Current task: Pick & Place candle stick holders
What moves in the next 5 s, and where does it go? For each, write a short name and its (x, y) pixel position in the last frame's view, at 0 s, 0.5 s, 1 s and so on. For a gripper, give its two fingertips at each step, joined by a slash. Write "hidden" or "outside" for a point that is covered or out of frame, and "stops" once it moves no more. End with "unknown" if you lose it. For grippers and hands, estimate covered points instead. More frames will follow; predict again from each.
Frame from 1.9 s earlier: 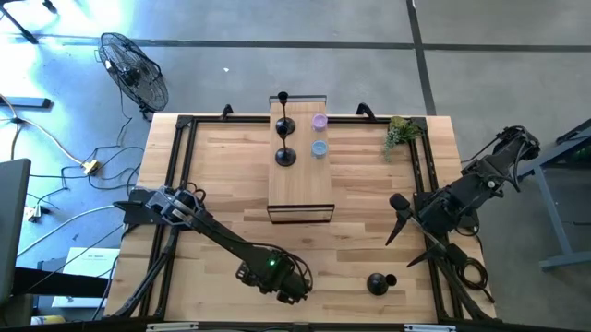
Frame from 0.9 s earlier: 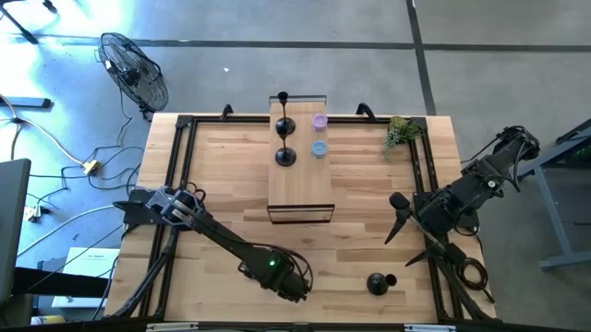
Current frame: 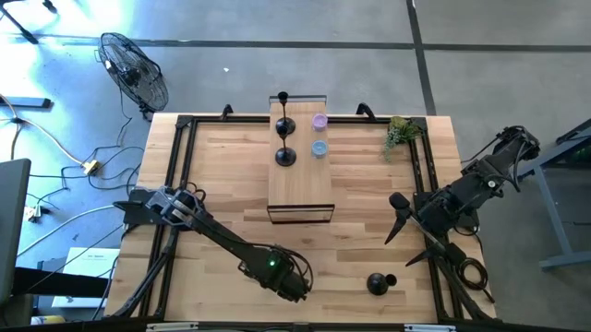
yellow candle: hidden hidden hidden hidden hidden hidden hidden (306, 222) (303, 226) (301, 202) (302, 196)
robot's left gripper: (259, 274)/(278, 286) (260, 275)/(280, 287) (260, 277)/(281, 287) (265, 278)/(278, 284) (261, 279)/(274, 287) (271, 260)/(284, 270) (279, 231)/(291, 242) (294, 221)/(303, 235) (298, 215)/(303, 232) (299, 196)/(305, 211) (299, 190)/(305, 206)
robot's right gripper: (406, 266)/(386, 246) (406, 266)/(386, 246) (406, 267)/(386, 246) (407, 268)/(387, 248) (409, 269)/(388, 249) (394, 256)/(378, 233) (366, 253)/(357, 230) (348, 251)/(341, 231) (343, 233)/(333, 211) (321, 216)/(319, 194) (320, 212)/(319, 190)

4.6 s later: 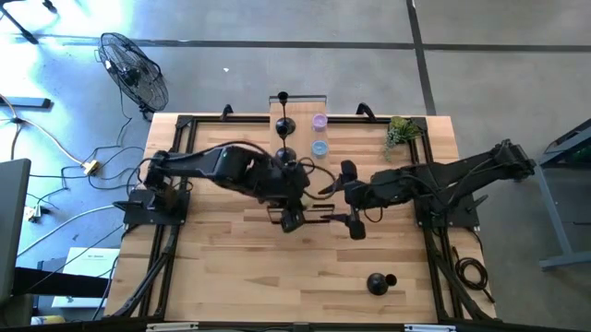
yellow candle: (301, 196) (303, 196) (305, 197) (305, 197) (304, 197) (302, 197) (302, 197) (303, 197) (307, 198) (311, 199) (315, 200)
robot's left gripper: (298, 193)/(304, 208) (299, 191)/(305, 207) (299, 191)/(305, 206) (299, 191)/(305, 206) (296, 191)/(302, 206) (295, 191)/(301, 206) (294, 191)/(301, 206) (295, 191)/(301, 206) (299, 192)/(305, 207) (305, 193)/(310, 208) (311, 192)/(316, 208)
robot's right gripper: (321, 216)/(318, 195) (320, 214)/(319, 192) (323, 221)/(319, 200) (326, 227)/(321, 205) (323, 224)/(317, 200) (321, 221)/(316, 193) (321, 221)/(316, 193) (320, 214)/(317, 185) (317, 214)/(315, 185) stops

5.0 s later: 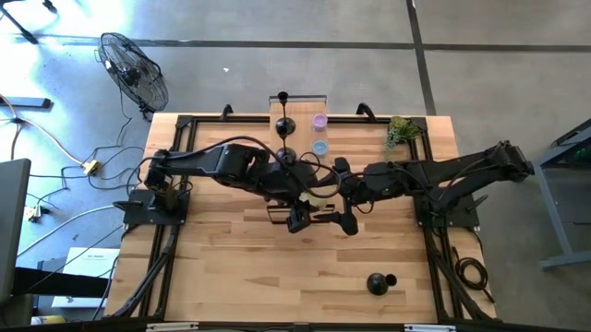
yellow candle: (315, 200) (317, 200) (319, 200) (321, 200) (322, 199) (323, 198) (334, 192) (380, 171) (384, 189) (359, 186) (342, 184)
robot's left gripper: (311, 192)/(316, 208) (315, 196)/(320, 211) (316, 195)/(321, 211) (315, 195)/(320, 210) (317, 193)/(321, 209) (317, 191)/(323, 213) (326, 177)/(332, 203) (304, 157)/(310, 184) (289, 161)/(295, 190) (288, 166)/(291, 197) (286, 153)/(287, 186)
robot's right gripper: (314, 216)/(312, 187) (314, 216)/(312, 189) (315, 217)/(313, 194) (312, 216)/(310, 201) (311, 216)/(309, 201) (311, 216)/(309, 201) (316, 212)/(314, 197) (375, 176)/(376, 160) (371, 198)/(371, 184) (346, 195)/(347, 182) (331, 194)/(329, 182)

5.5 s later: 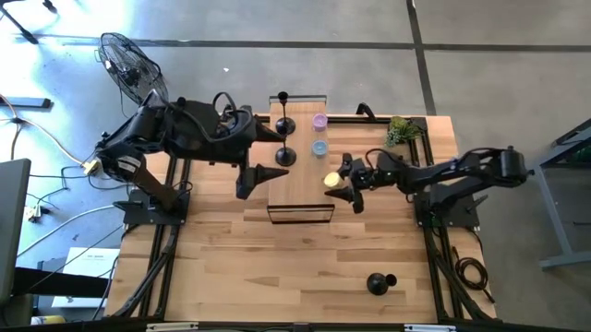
yellow candle: (334, 182) (322, 184) stops
robot's right gripper: (324, 192)/(322, 180) (314, 195)/(311, 183) (314, 197)/(312, 185) (314, 197)/(312, 186) (315, 197)/(312, 186) (314, 197)/(312, 185) (314, 197)/(312, 184) (313, 194)/(311, 182) (313, 194)/(311, 181) (312, 192)/(309, 178) (306, 183)/(303, 168)

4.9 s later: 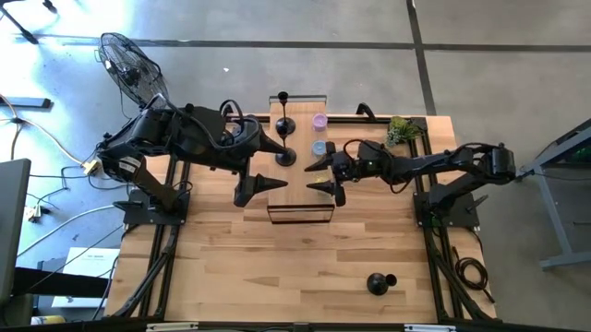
robot's left gripper: (287, 153)/(288, 183) (286, 161)/(285, 191) (291, 193)/(286, 225) (292, 223)/(286, 256) (305, 202)/(316, 231) (342, 229)/(355, 258) (346, 235)/(358, 264) (346, 240)/(357, 271) (346, 242)/(356, 272) (346, 244)/(356, 274) (343, 246)/(352, 277)
robot's right gripper: (306, 185)/(304, 171) (324, 158)/(323, 141) (399, 174)/(390, 156) (401, 202)/(393, 186) (413, 236)/(404, 222) (426, 267)/(414, 251) (415, 276)/(408, 257) (401, 286)/(395, 269) (395, 288)/(389, 271) (387, 288)/(381, 271) (383, 286)/(379, 275)

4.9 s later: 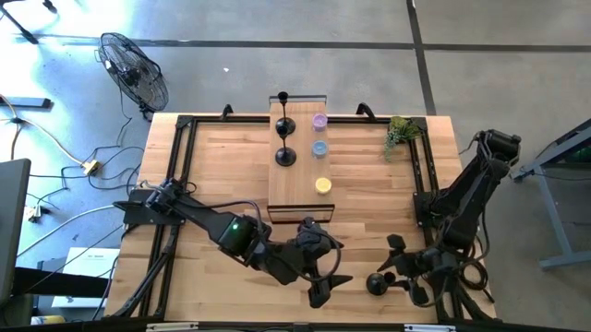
black candlestick holder: (380, 282) (380, 287) (378, 280) (371, 269) (363, 267) (356, 265) (353, 265) (352, 263) (352, 261) (351, 256) (343, 244)
robot's left gripper: (344, 246)/(353, 277) (340, 245)/(349, 276) (341, 245)/(350, 276) (345, 246)/(349, 279) (349, 248)/(352, 283) (355, 239)/(361, 271) (363, 245)/(366, 271) (364, 260)/(364, 261) (364, 258)/(364, 258) (364, 257)/(364, 257) (362, 251)/(363, 252)
robot's right gripper: (383, 287)/(378, 272) (380, 284)/(379, 282) (373, 276)/(372, 274) (374, 269)/(373, 267) (368, 262)/(367, 260) (362, 262)/(361, 260) (359, 265)/(358, 262) (358, 264)/(357, 261) (359, 266)/(355, 256) (378, 263)/(367, 239) (426, 278)/(408, 256)

